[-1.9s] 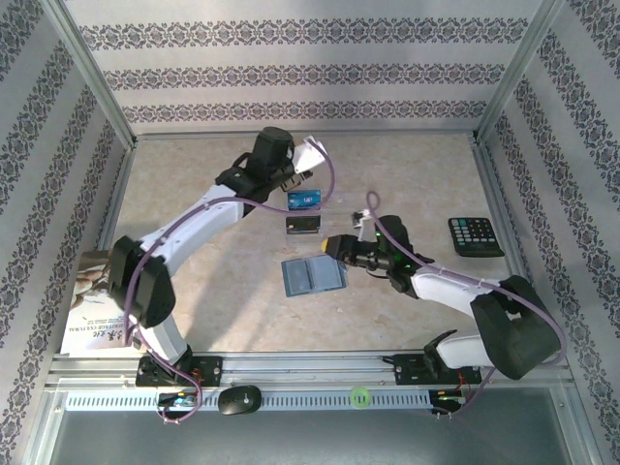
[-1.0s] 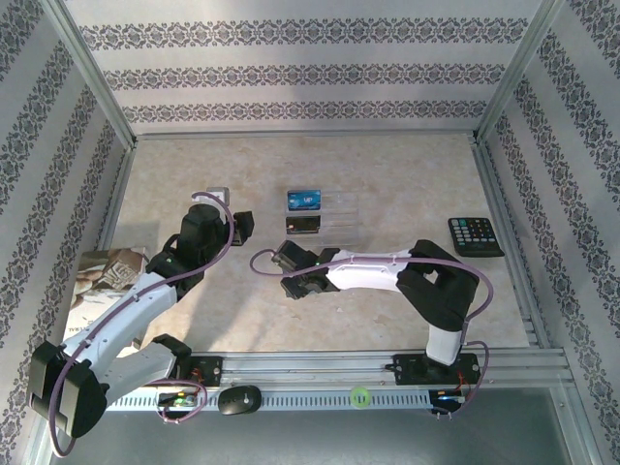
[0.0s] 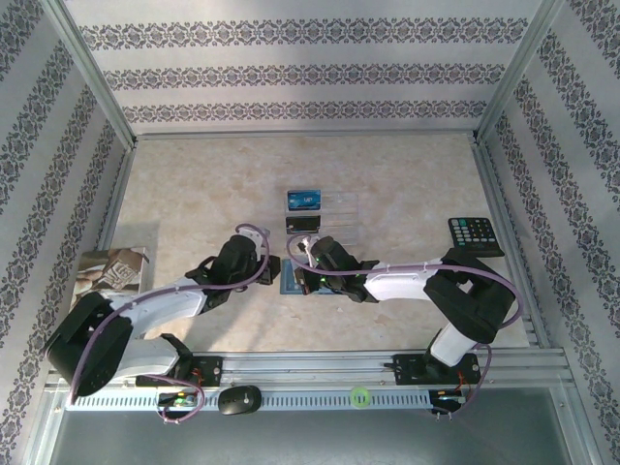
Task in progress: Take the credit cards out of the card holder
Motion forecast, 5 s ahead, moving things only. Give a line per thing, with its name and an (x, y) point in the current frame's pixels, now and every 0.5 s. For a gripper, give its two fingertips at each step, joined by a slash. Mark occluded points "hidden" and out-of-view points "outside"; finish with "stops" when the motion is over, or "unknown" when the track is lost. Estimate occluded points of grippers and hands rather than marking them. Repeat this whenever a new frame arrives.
robot's left gripper: (276, 261)/(280, 262) (290, 276)/(290, 276) (294, 278)/(294, 278) (294, 279)/(295, 279) (294, 279)/(295, 279) (296, 278)/(297, 278) (297, 279)/(297, 279) (297, 278)/(297, 278) (297, 275)/(297, 275) (291, 279)/(291, 279) (288, 279)/(289, 280)
robot's right gripper: (297, 274)/(297, 274) (295, 275)/(295, 275) (301, 274)/(301, 274) (319, 267)/(328, 266) (306, 266)/(310, 266) (339, 276)/(344, 277) (309, 266)/(311, 266) (322, 282)/(323, 282) (324, 276)/(331, 275) (311, 277)/(316, 277) (314, 276)/(318, 277)

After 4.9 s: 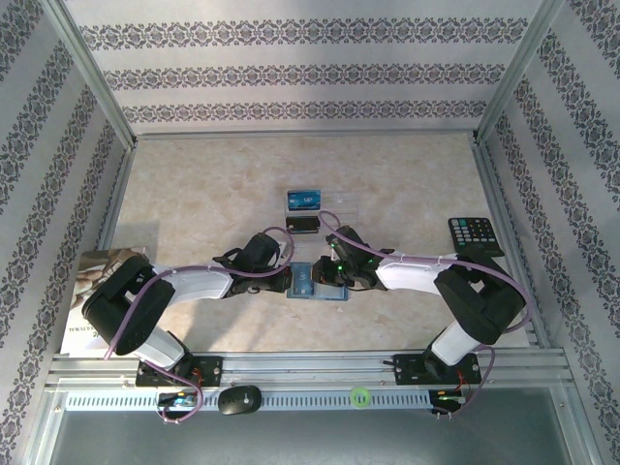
blue credit card: (302, 280) (302, 280) (303, 280) (306, 280) (310, 279) (310, 279) (310, 279) (310, 279) (312, 278) (315, 278) (320, 274)
robot's left gripper: (289, 280)/(290, 280) (289, 274)/(290, 275) (290, 279)/(290, 279) (291, 279)/(291, 279) (291, 279)/(291, 279) (302, 271)/(302, 271) (302, 272)/(303, 272) (300, 276)/(300, 276) stops

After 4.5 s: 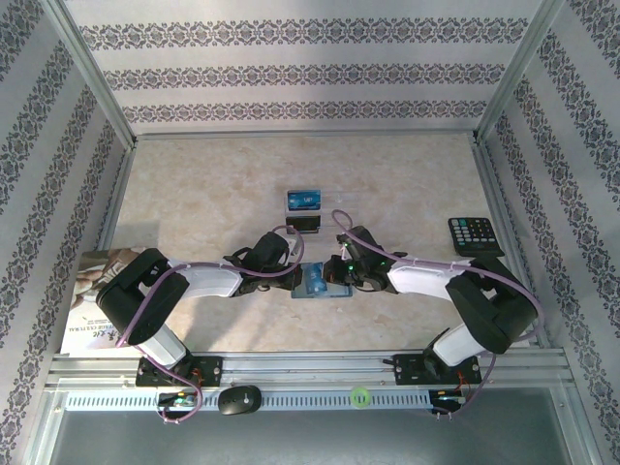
blue credit card: (315, 278) (320, 274) (325, 271) (330, 267) (322, 244) (316, 231) (316, 229) (312, 230) (313, 203) (306, 196) (305, 197)
robot's left gripper: (300, 277)/(301, 277) (301, 277)/(301, 277) (301, 277)/(302, 278) (302, 278)/(302, 278) (299, 241)/(307, 243) (303, 231)/(309, 233) (303, 229)/(306, 231) (306, 229)/(306, 229) (312, 184)/(313, 184) (303, 189)/(303, 190) (306, 199)/(306, 199)
robot's right gripper: (324, 274)/(325, 274) (316, 276)/(322, 277) (318, 276)/(320, 277) (334, 263)/(335, 263) (328, 241)/(328, 241) (324, 228)/(325, 228) (325, 226)/(325, 226) (321, 227)/(322, 227) (347, 233)/(348, 233) (352, 239)/(353, 240) (354, 242)/(355, 242)

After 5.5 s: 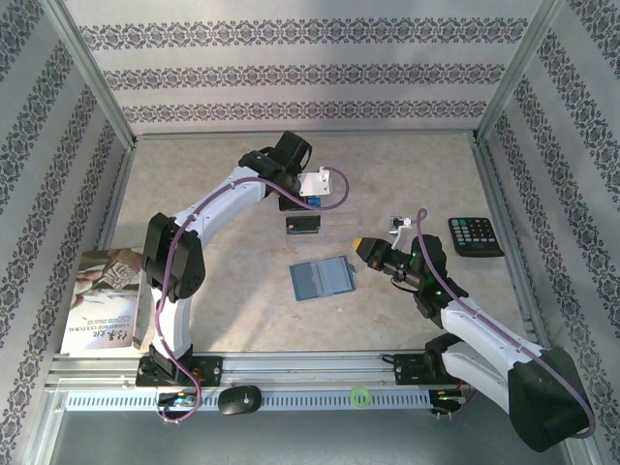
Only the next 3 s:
robot's left gripper: (304, 197)/(304, 198) (304, 197)/(304, 199) (301, 184)/(304, 195) (253, 154)/(286, 176) (174, 204)/(210, 203) (180, 205)/(215, 205) (179, 221)/(212, 220)
robot's right gripper: (354, 242)/(354, 242) (354, 242)/(355, 242) (354, 241)/(356, 243) (356, 234)/(376, 241) (388, 228)/(420, 239) (428, 220)/(463, 234) (420, 221)/(454, 229)

